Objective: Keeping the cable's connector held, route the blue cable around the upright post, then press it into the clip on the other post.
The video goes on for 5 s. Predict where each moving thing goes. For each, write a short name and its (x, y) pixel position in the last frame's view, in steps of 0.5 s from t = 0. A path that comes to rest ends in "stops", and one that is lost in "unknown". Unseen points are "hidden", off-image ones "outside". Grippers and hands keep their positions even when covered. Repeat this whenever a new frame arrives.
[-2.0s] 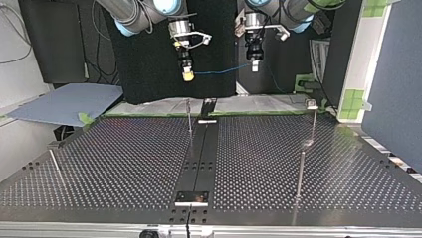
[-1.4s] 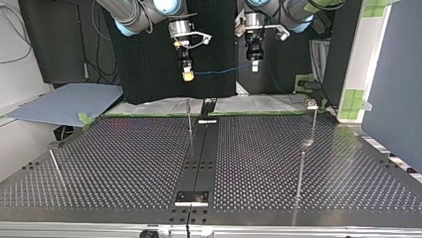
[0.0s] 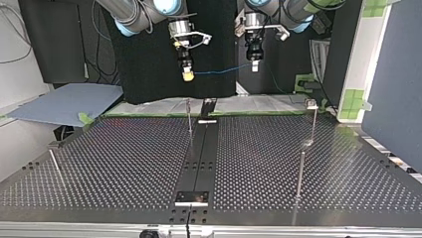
blue cable with connector: (245, 66) (245, 66) (245, 66) (245, 66) (245, 66) (245, 66) (244, 62) (244, 59) (243, 61) (244, 73) (250, 88)
robot's left gripper: (254, 69) (254, 69) (254, 69) (254, 69) (254, 69) (254, 69) (251, 67) (250, 61) (248, 63) (254, 74) (264, 91)
robot's right gripper: (188, 76) (188, 76) (188, 76) (188, 76) (189, 76) (189, 76) (189, 74) (185, 69) (185, 70) (191, 85) (192, 99)

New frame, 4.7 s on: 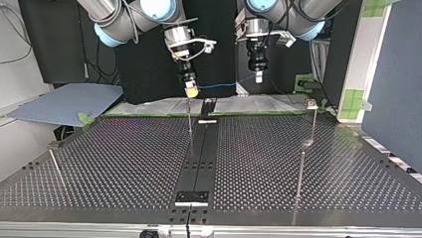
blue cable with connector: (246, 79) (253, 94) (265, 109) (281, 124) (291, 140) (299, 153) (302, 161) (303, 167) (297, 164) (294, 162) (288, 159)
robot's left gripper: (258, 80) (269, 98) (287, 116) (314, 134) (335, 157) (345, 176) (355, 196) (344, 194) (331, 188) (326, 184) (324, 178)
robot's right gripper: (193, 91) (192, 104) (194, 118) (204, 131) (207, 148) (215, 159) (217, 175) (217, 177) (216, 170) (215, 164) (217, 156)

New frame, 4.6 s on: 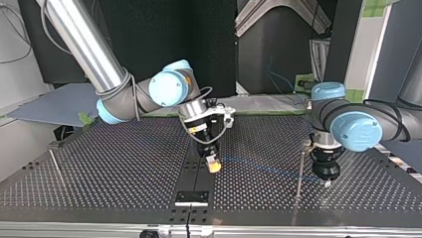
blue cable with connector: (294, 161) (287, 159) (280, 156) (276, 150) (272, 147) (269, 143) (267, 140) (266, 137) (265, 134) stops
robot's left gripper: (326, 183) (320, 176) (311, 171) stops
robot's right gripper: (215, 163) (217, 154) (216, 139) (216, 124) (213, 116) (210, 106) (210, 98) (205, 87) (195, 80) (186, 76) (180, 80)

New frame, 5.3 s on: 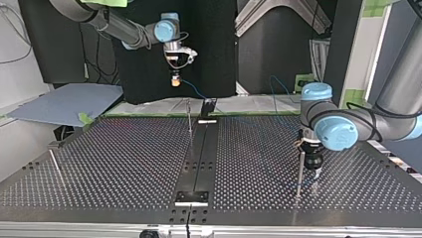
robot's left gripper: (310, 171) (310, 171) (310, 170) (310, 169) (307, 168) (309, 162) (310, 160) (317, 162) (310, 161) (310, 157) (313, 156)
robot's right gripper: (177, 81) (170, 81) (167, 82) stops

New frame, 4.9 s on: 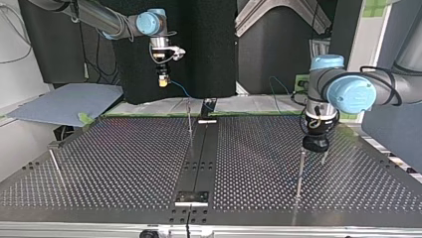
robot's left gripper: (314, 158) (312, 149) (311, 143) (319, 134) (320, 141) (310, 147) (318, 142) (321, 139) (317, 138) (300, 140) (267, 140)

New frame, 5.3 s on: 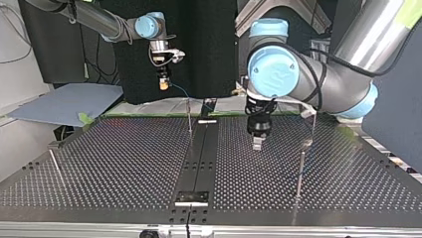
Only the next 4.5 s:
robot's left gripper: (257, 140) (257, 146) (262, 149) (269, 154) (271, 157) (281, 159) (277, 151) (276, 150) (273, 139) (267, 128)

